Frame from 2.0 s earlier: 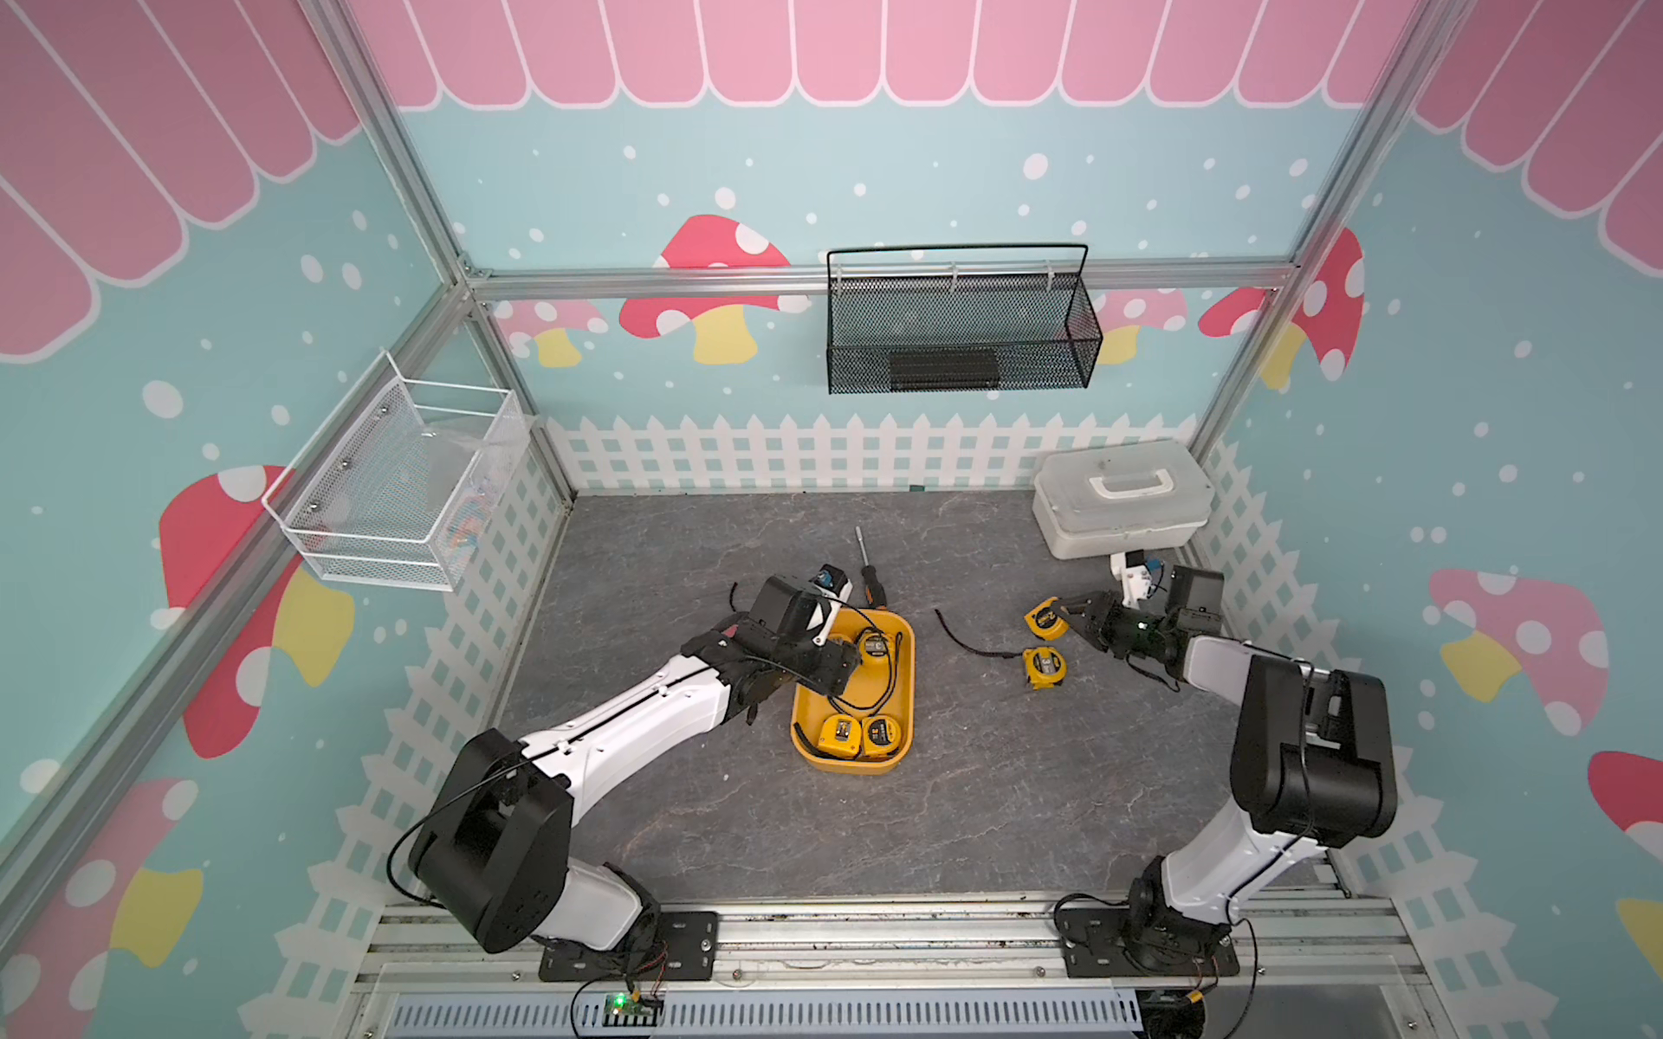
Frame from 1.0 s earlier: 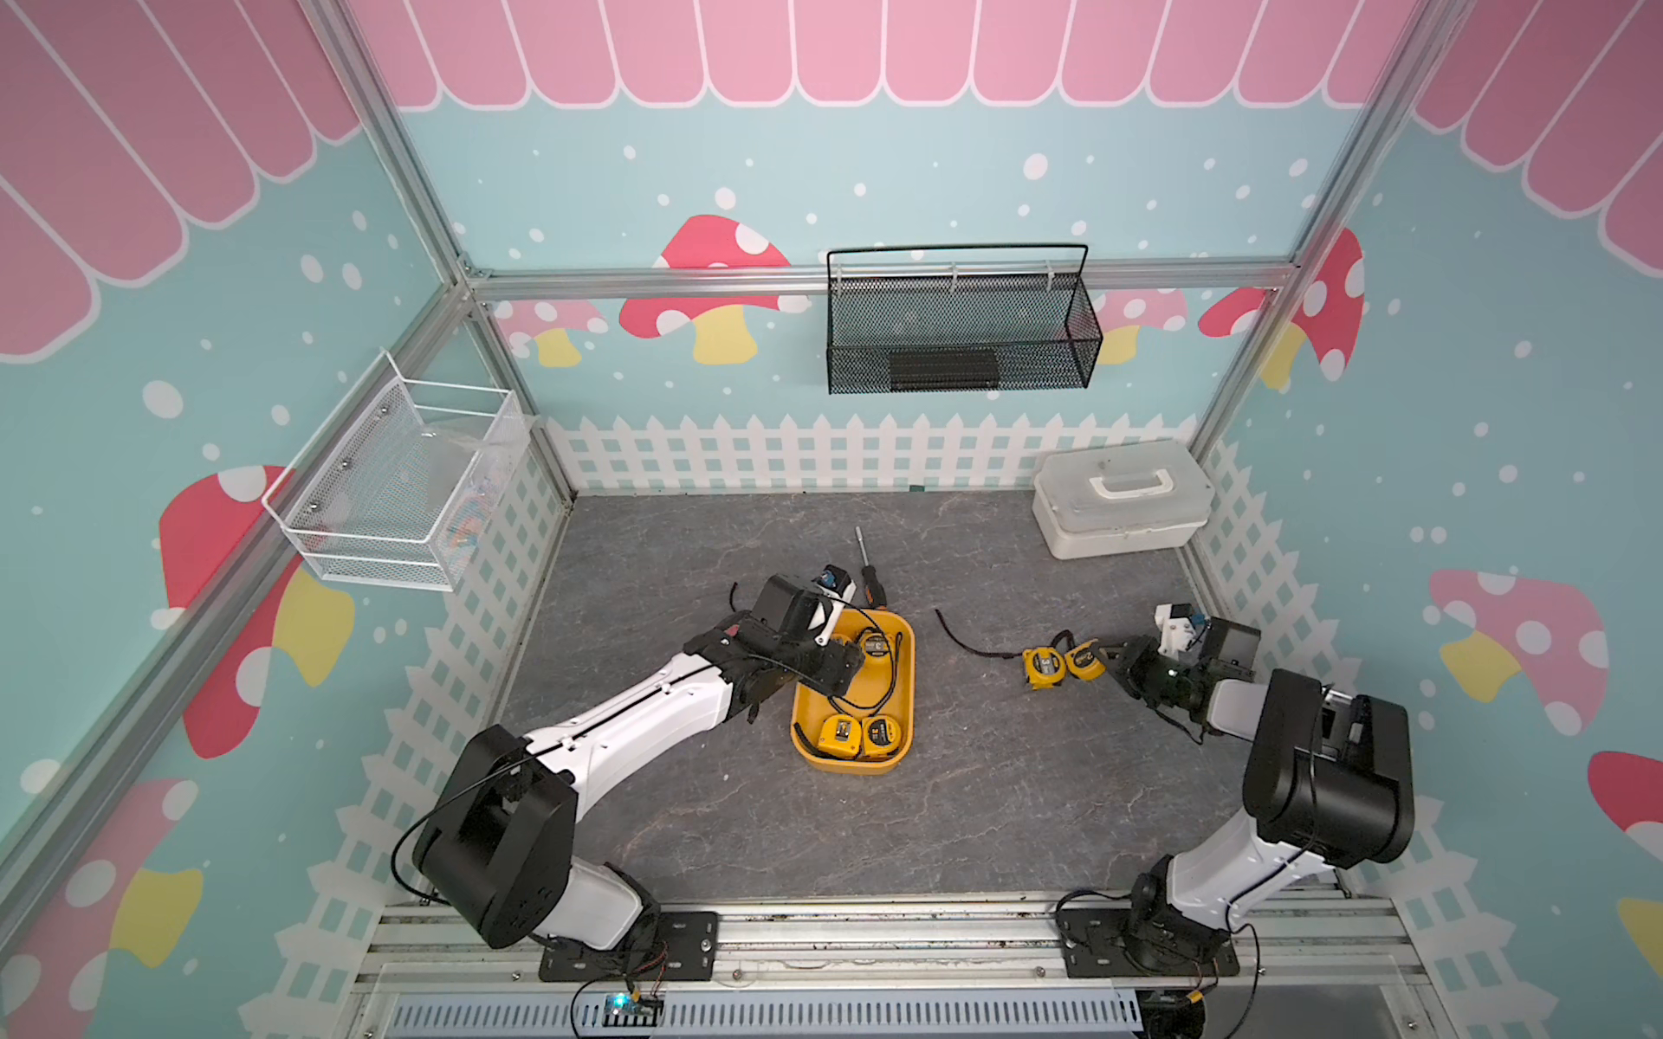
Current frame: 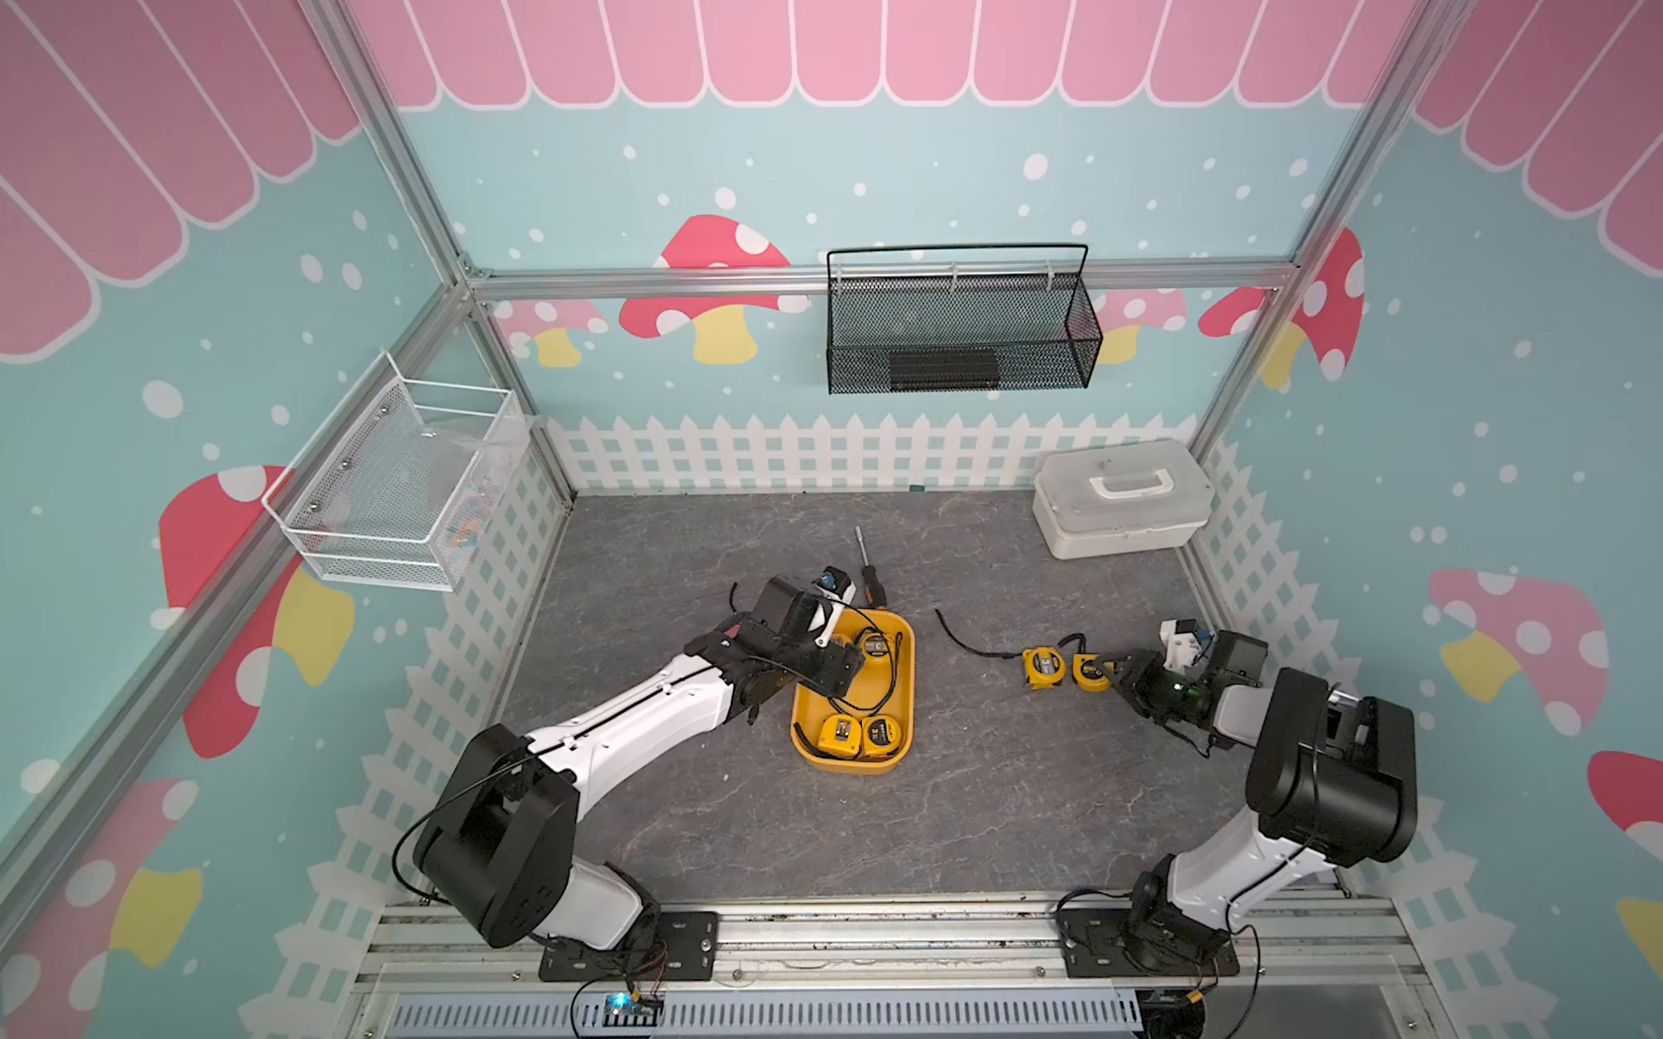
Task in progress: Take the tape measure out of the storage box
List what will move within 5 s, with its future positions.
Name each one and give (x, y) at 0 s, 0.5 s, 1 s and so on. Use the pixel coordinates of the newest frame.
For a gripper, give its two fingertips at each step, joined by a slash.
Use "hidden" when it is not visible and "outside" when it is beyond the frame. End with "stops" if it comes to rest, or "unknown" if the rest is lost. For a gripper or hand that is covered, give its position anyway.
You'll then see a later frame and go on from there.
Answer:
robot's left gripper: (820, 641)/(861, 662) (815, 643)/(857, 665) (823, 641)/(865, 662) (846, 639)/(885, 659) (860, 631)/(897, 650) (865, 632)/(893, 647) (852, 657)/(879, 671) (835, 667)/(870, 684) (840, 662)/(876, 686) (853, 653)/(887, 681) (854, 667)/(885, 694)
robot's right gripper: (1097, 661)/(1107, 676) (1097, 660)/(1120, 690) (1114, 653)/(1146, 683) (1102, 656)/(1134, 686) (1097, 657)/(1129, 687) (1093, 659)/(1124, 689) stops

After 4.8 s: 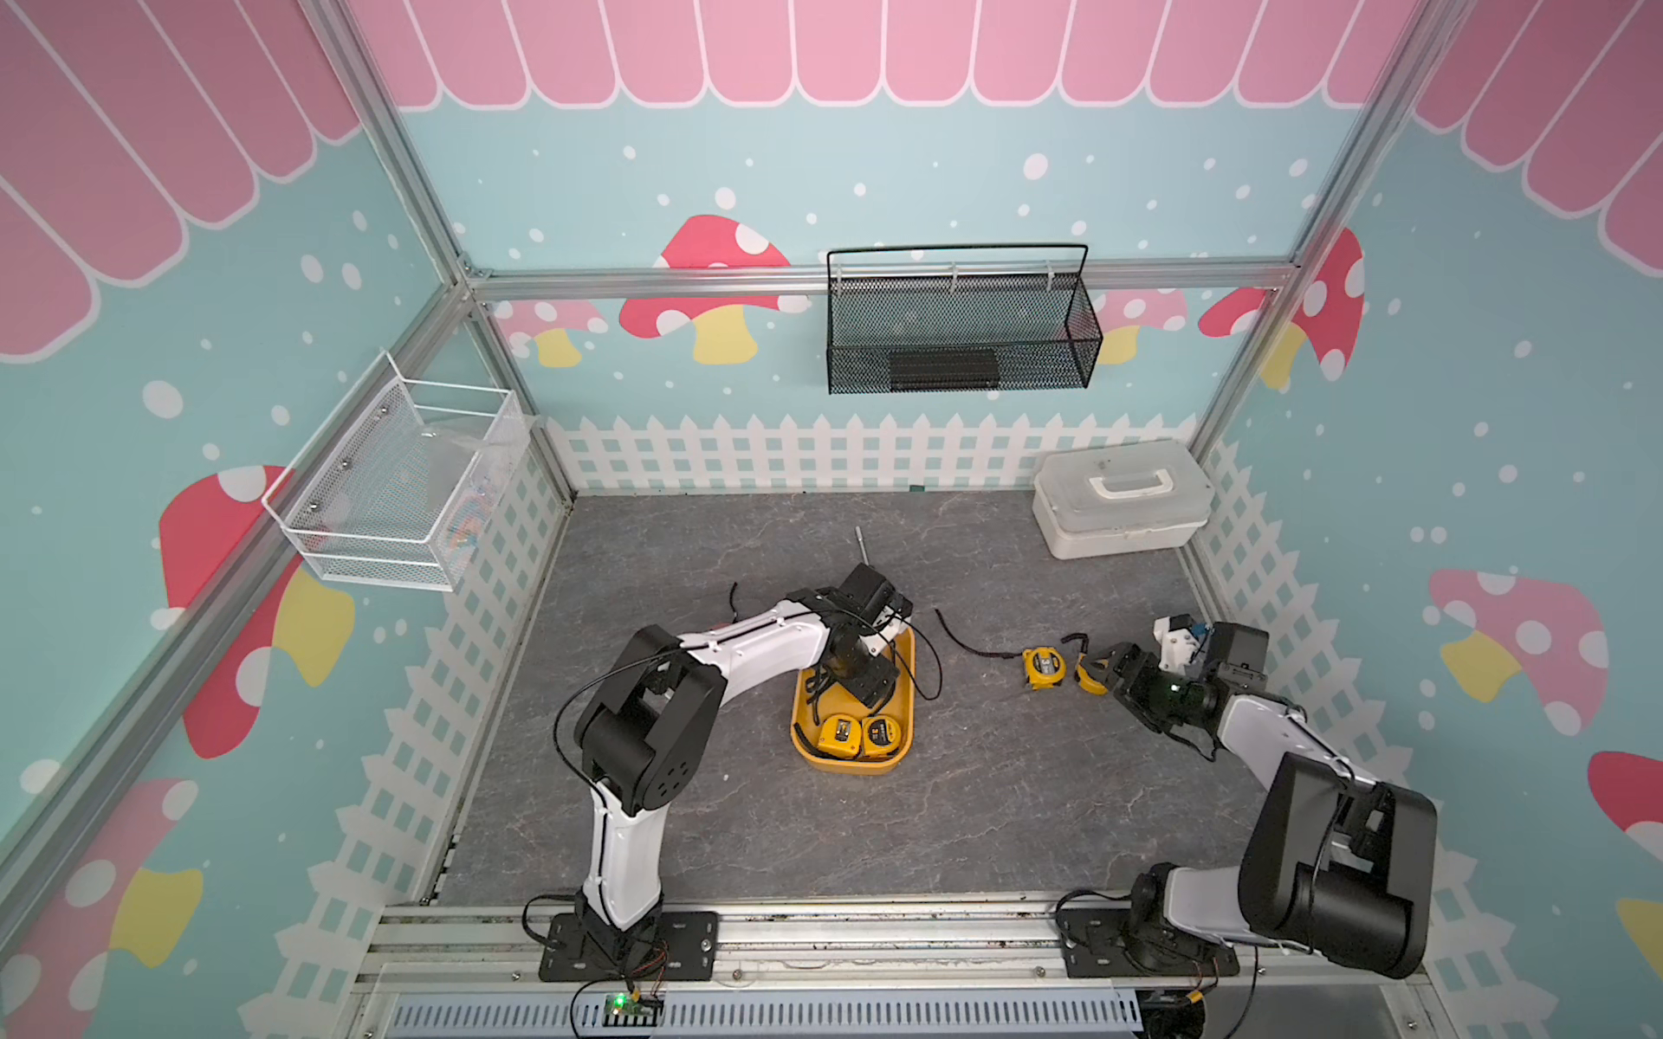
yellow tape measure: hidden hidden hidden hidden (879, 633) (881, 629) (883, 629) (885, 629) (886, 629) (893, 624) (936, 604)
robot's left gripper: (852, 665)/(885, 693) (857, 671)/(888, 696) (858, 671)/(886, 695) (856, 649)/(885, 674) (858, 639)/(888, 662) (858, 633)/(888, 654) (860, 630)/(890, 651) (860, 631)/(890, 652) (858, 631)/(892, 653) (837, 635)/(875, 659) (817, 615)/(859, 636)
robot's right gripper: (1083, 661)/(1113, 691) (1082, 662)/(1112, 693) (1079, 663)/(1110, 692) (1047, 638)/(1077, 660) (942, 618)/(964, 626) (878, 624)/(895, 629) (867, 630)/(880, 636) (866, 631)/(874, 635) (866, 632)/(873, 635) (868, 629)/(874, 632) (941, 582)/(947, 587)

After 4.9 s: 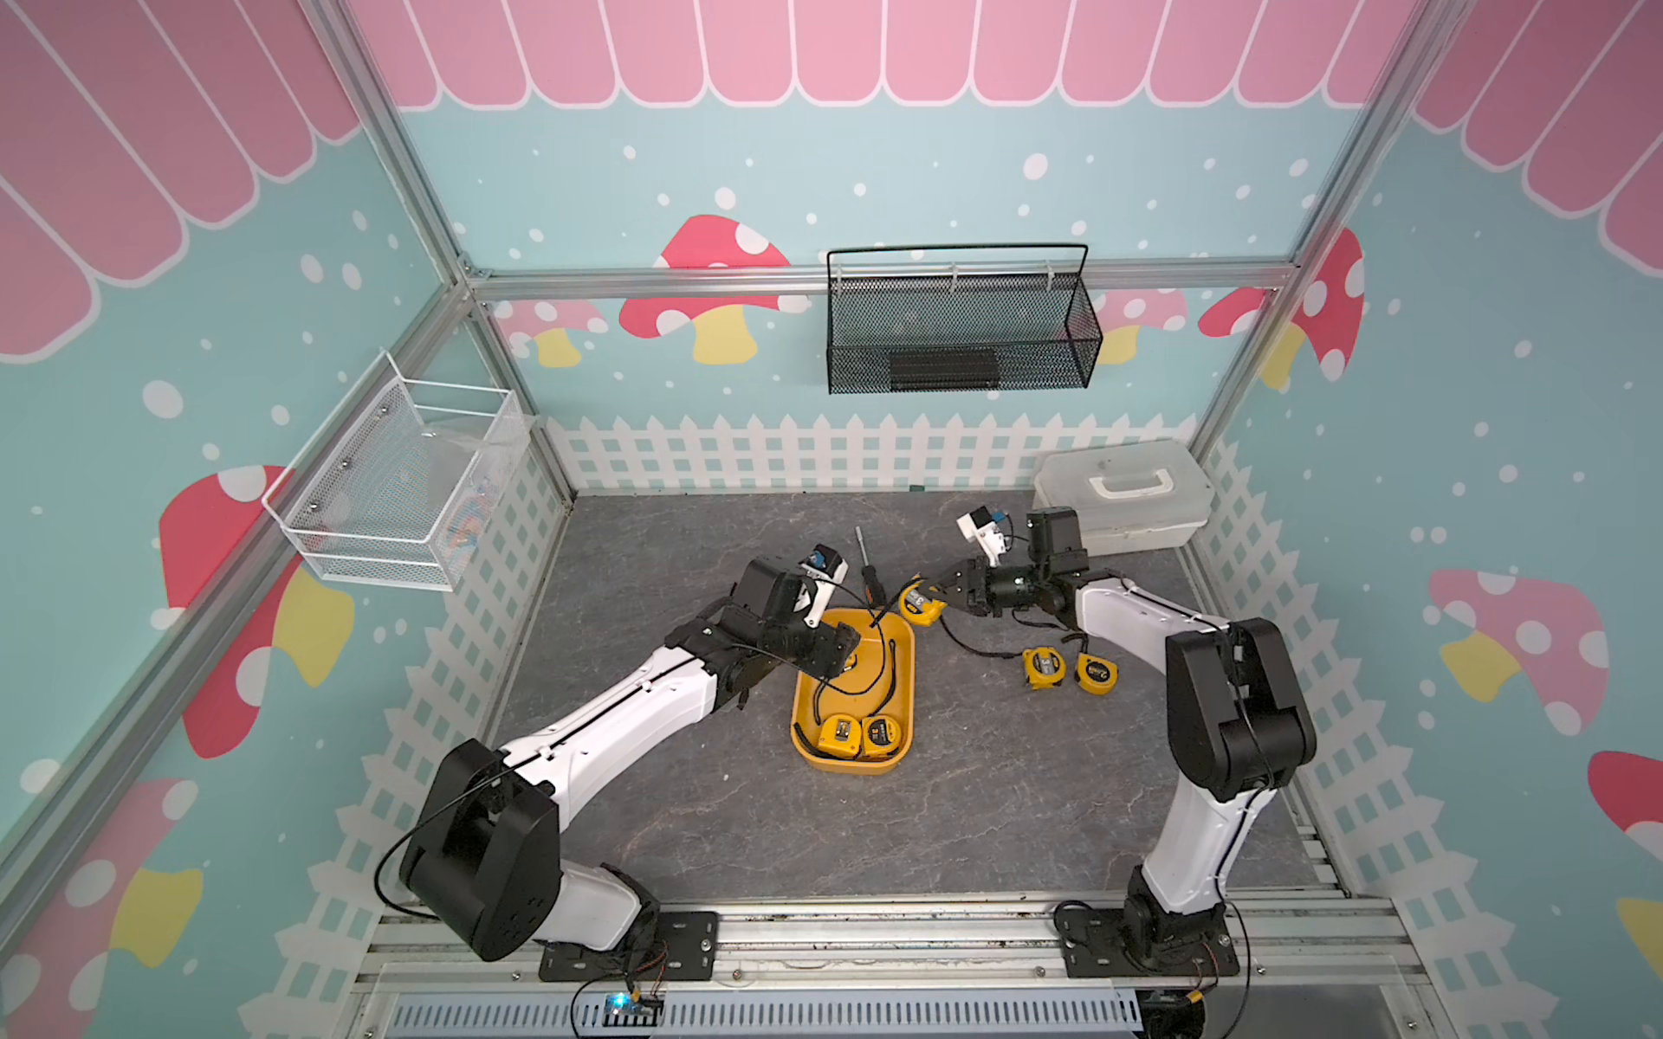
yellow tape measure: (920, 605) (995, 599) (1023, 621) (1031, 628) stops
robot's left gripper: (815, 619)/(857, 640) (825, 600)/(867, 620) (827, 597)/(870, 616) (833, 612)/(874, 630) (832, 623)/(873, 640) (815, 622)/(858, 636) (740, 618)/(787, 616) (692, 646)/(739, 636) (689, 653)/(736, 641) stops
robot's right gripper: (921, 588)/(927, 593) (996, 584)/(1005, 591) (1028, 613)/(1038, 621) (1033, 614)/(1043, 623) (1034, 615)/(1053, 631) (1037, 611)/(1069, 628) (932, 646)/(969, 625) (872, 730)/(889, 678) (876, 760)/(879, 704) (872, 737)/(878, 683) (872, 728)/(877, 674)

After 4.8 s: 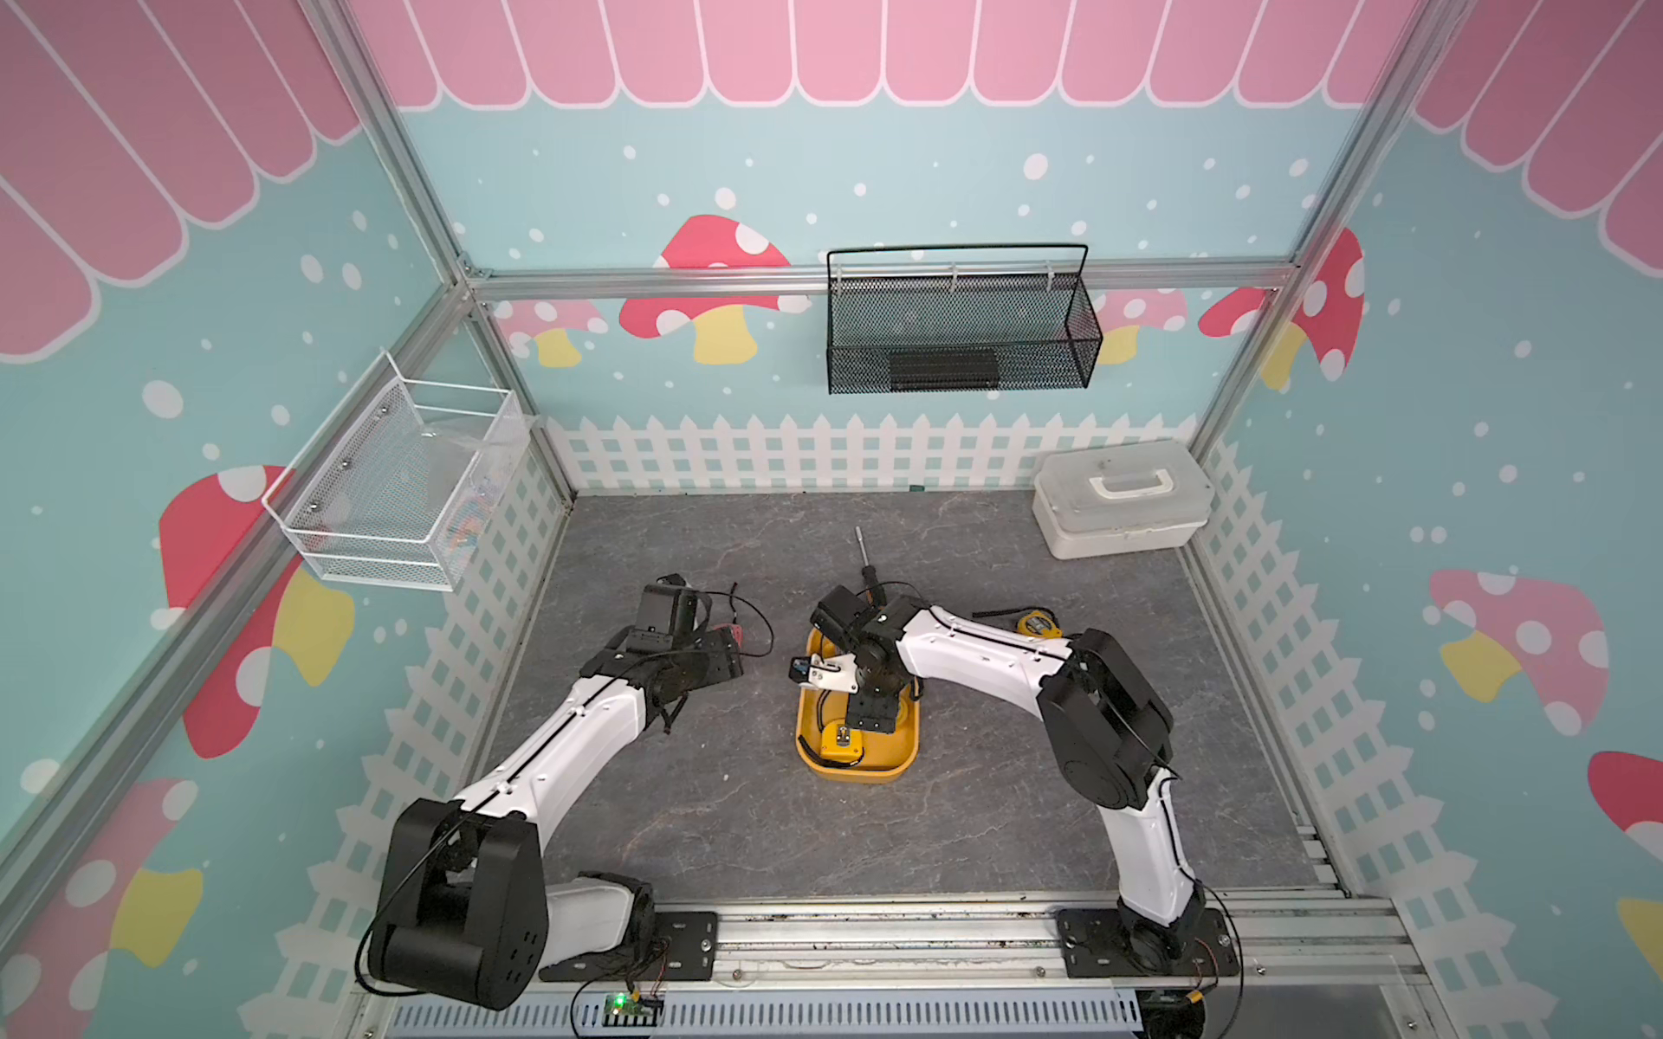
robot's left gripper: (689, 663)/(736, 650) (692, 665)/(739, 652) (693, 665)/(740, 652) (693, 665)/(740, 652) (700, 662)/(747, 648) (764, 642)/(797, 626) (816, 643)/(835, 624) (843, 638)/(857, 620) (859, 642)/(868, 628) stops
robot's right gripper: (868, 723)/(873, 669) (877, 736)/(880, 683) (884, 732)/(891, 680) (886, 737)/(891, 698) (876, 694)/(885, 658) (859, 668)/(870, 634) stops

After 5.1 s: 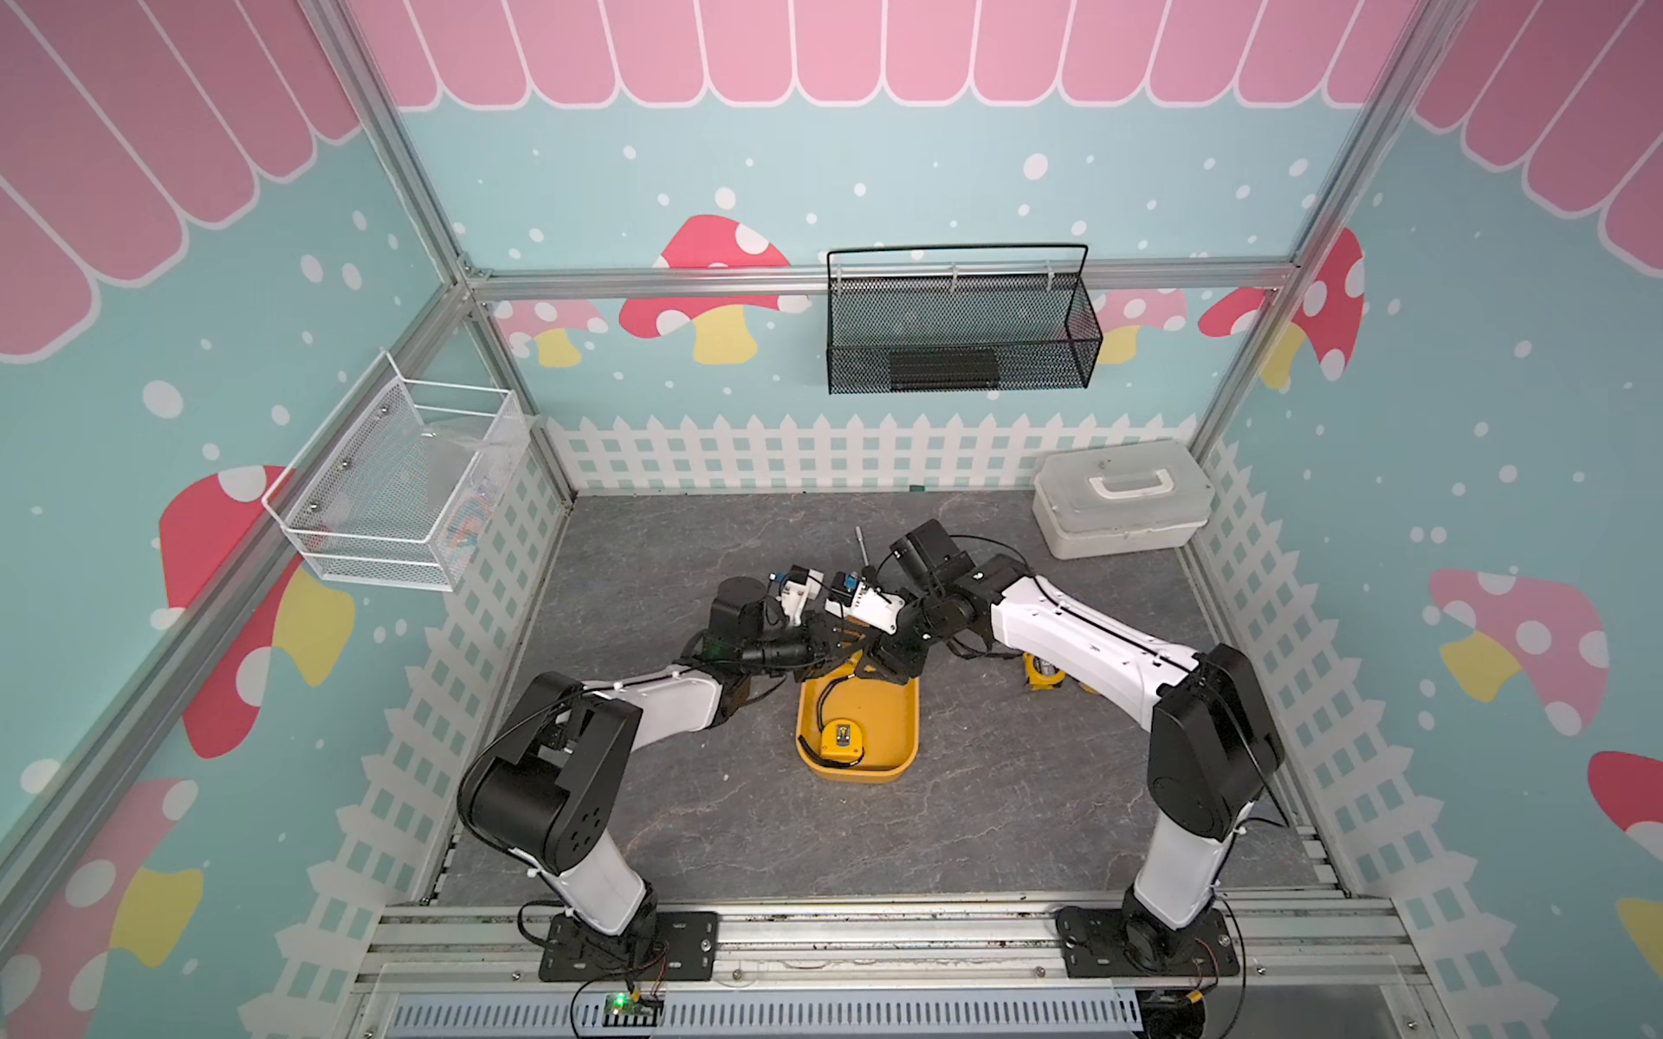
yellow tape measure: hidden (860, 642) (793, 579) (702, 574) (702, 636) (678, 649) stops
robot's left gripper: (869, 645)/(875, 638) (857, 634)/(861, 628) (784, 571)/(789, 565) (693, 568)/(698, 560) (693, 630)/(698, 620) (668, 644)/(675, 633) (670, 653)/(678, 638) (668, 656)/(683, 631) (648, 668)/(669, 637) stops
robot's right gripper: (858, 673)/(871, 637) (875, 664)/(895, 616) (909, 643)/(936, 597) (904, 648)/(931, 603) (903, 654)/(930, 611) (903, 656)/(929, 613) (902, 657)/(929, 614) (902, 658)/(928, 615) (901, 656)/(929, 613) (859, 678)/(882, 642) (835, 667)/(854, 640)

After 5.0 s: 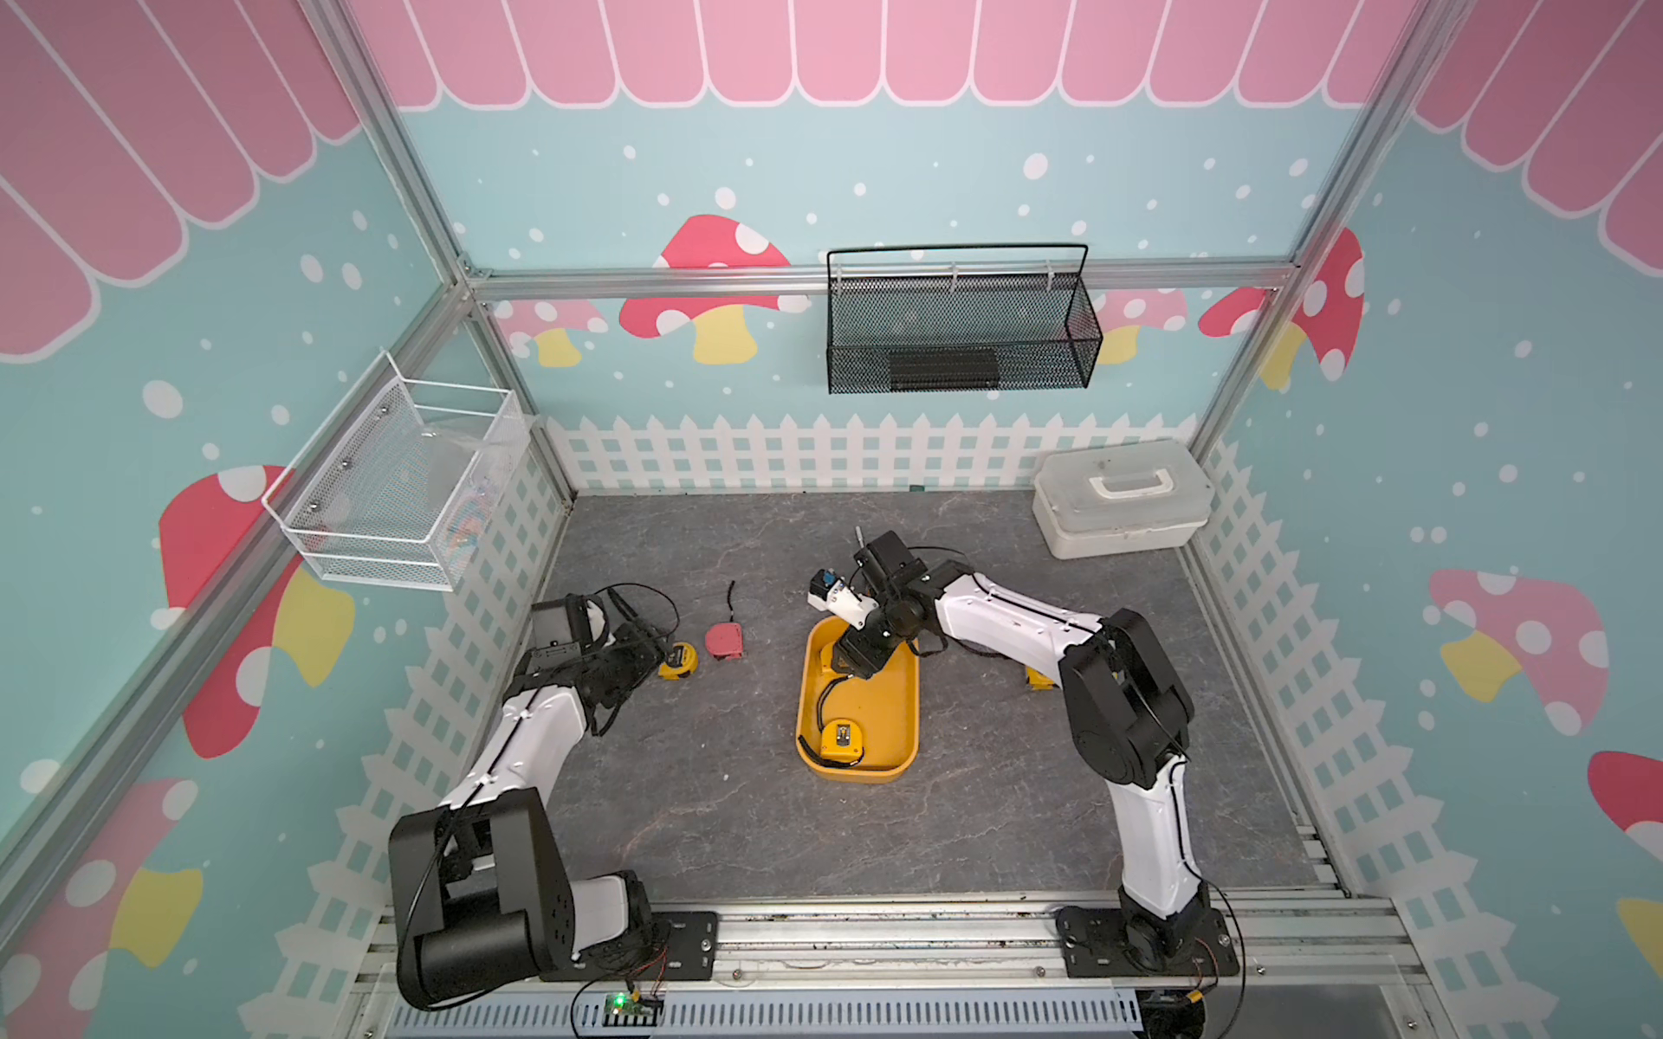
robot's right gripper: (834, 667)/(854, 640) (825, 667)/(845, 642) (830, 673)/(849, 647) (848, 699)/(868, 669) (833, 686)/(857, 649) (824, 682)/(848, 649) (831, 684)/(850, 657) (847, 701)/(869, 667) (830, 686)/(853, 651) stops

